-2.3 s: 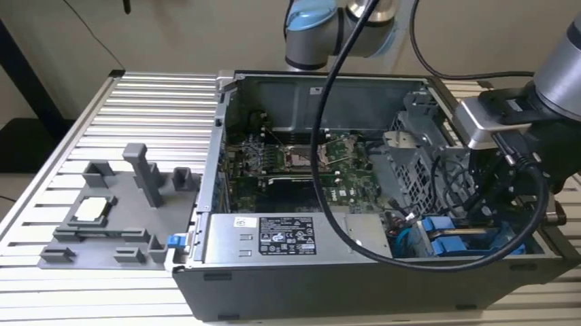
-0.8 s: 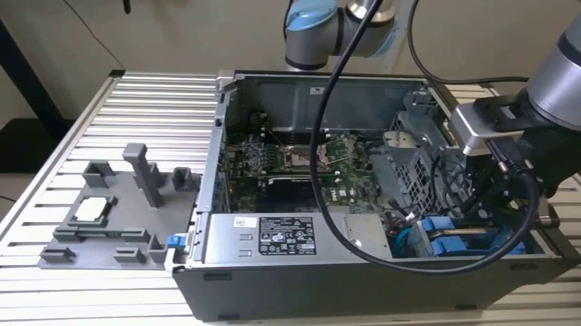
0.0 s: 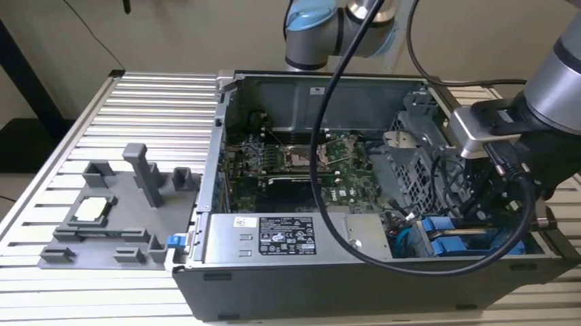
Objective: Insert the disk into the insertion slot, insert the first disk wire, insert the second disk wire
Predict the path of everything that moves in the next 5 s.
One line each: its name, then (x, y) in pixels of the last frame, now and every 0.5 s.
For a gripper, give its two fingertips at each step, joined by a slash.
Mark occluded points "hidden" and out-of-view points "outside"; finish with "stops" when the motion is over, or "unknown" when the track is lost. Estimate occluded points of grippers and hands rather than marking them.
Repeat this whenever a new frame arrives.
gripper: (471, 212)/(473, 216) (470, 213)/(472, 218) (469, 213)/(472, 218) (470, 208)/(476, 218) (472, 207)/(477, 217) (472, 207)/(478, 217) (471, 209)/(477, 218) (470, 210)/(476, 220) (470, 211)/(475, 221) (475, 204)/(481, 214) (482, 196)/(488, 206)

